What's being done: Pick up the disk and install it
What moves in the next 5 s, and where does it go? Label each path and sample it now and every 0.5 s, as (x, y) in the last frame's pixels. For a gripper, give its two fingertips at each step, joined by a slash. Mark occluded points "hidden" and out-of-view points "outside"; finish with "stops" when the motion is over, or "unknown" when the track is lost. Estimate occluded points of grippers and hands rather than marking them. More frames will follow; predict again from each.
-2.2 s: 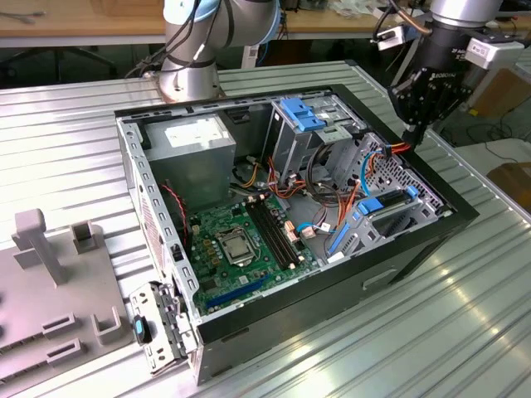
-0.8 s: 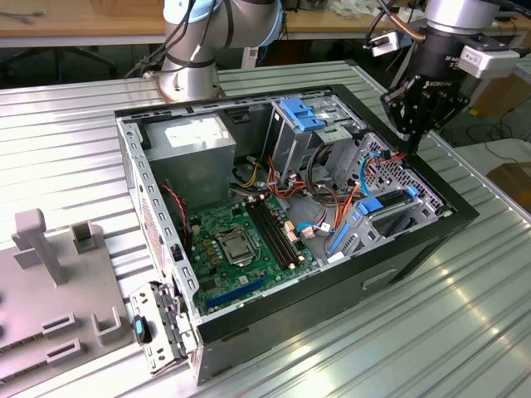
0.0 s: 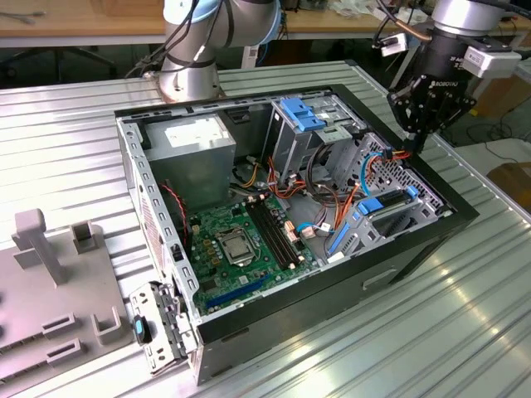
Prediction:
SATA power cable connector: (411, 153) (410, 153) (410, 154) (409, 155) (408, 155) (407, 156) (406, 158) (405, 159) (404, 161) stops
gripper: (410, 148)/(414, 148) (410, 149)/(414, 149) (408, 150)/(412, 150) (407, 150)/(411, 150) (406, 151)/(410, 151) (405, 151)/(409, 151) (404, 151)/(408, 152) (403, 154)/(407, 155) (405, 156)/(409, 157) stops

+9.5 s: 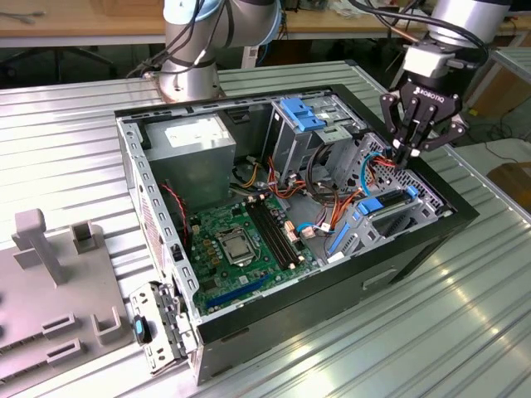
SATA power cable connector: (398, 167) (399, 169) (399, 171) (400, 172) (398, 173) (396, 174) (395, 174) (393, 173) stops
gripper: (400, 161)/(404, 163) (395, 157)/(398, 160) (400, 163)/(404, 165) (403, 166)/(407, 169) (402, 168)/(405, 170) (400, 168)/(404, 171) (397, 169)/(401, 172) (395, 166)/(399, 169) (395, 166)/(398, 168) (393, 168)/(396, 171) (392, 169)/(395, 172)

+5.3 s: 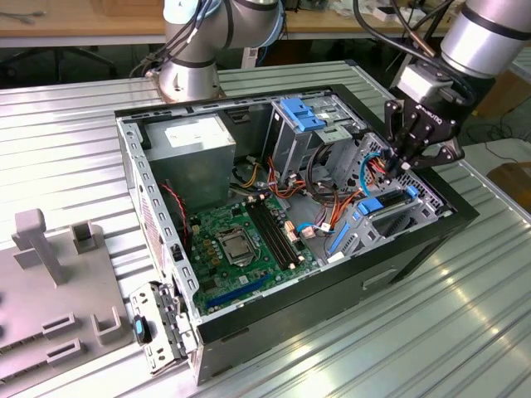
SATA power cable connector: (389, 176) (390, 177) (393, 177) (395, 178) (396, 182) (397, 184) stops
gripper: (392, 169)/(396, 172) (395, 171)/(398, 174) (397, 170)/(400, 173) (401, 172)/(404, 176) (402, 176)/(405, 179) (402, 179)/(405, 182) (402, 180)/(405, 183) stops

